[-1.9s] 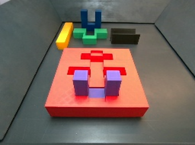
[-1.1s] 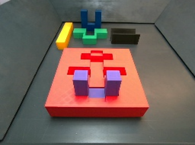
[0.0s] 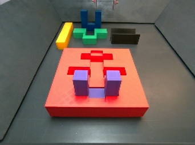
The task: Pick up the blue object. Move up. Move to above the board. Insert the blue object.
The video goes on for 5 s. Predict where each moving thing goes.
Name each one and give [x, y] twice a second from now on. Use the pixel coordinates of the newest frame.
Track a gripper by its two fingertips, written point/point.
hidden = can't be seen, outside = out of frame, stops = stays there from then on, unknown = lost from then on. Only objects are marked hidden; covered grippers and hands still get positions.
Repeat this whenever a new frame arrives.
blue U-shaped block: [91, 21] [91, 21] [94, 20] [96, 19] [97, 17] [97, 14] hidden hidden hidden hidden [76, 1]
gripper: [113, 8]/[96, 7] [111, 14]/[95, 12] [107, 14]/[100, 14] [108, 14]/[101, 13] [107, 15]/[100, 14] [108, 7]/[101, 7] outside outside outside outside outside

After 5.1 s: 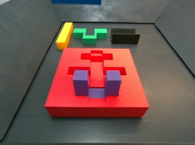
blue U-shaped block: [76, 1] [86, 7] [96, 13] [105, 18] [104, 25] [103, 32] [102, 38] [100, 41] [97, 43] [96, 45] [96, 49]
gripper: outside outside outside [127, 11]/[112, 10] [132, 21]/[118, 20] [128, 29]/[114, 29] [121, 28]/[108, 28] [120, 33]/[107, 34] [115, 34]/[102, 34] [114, 36]/[101, 36] [114, 43]/[102, 43]

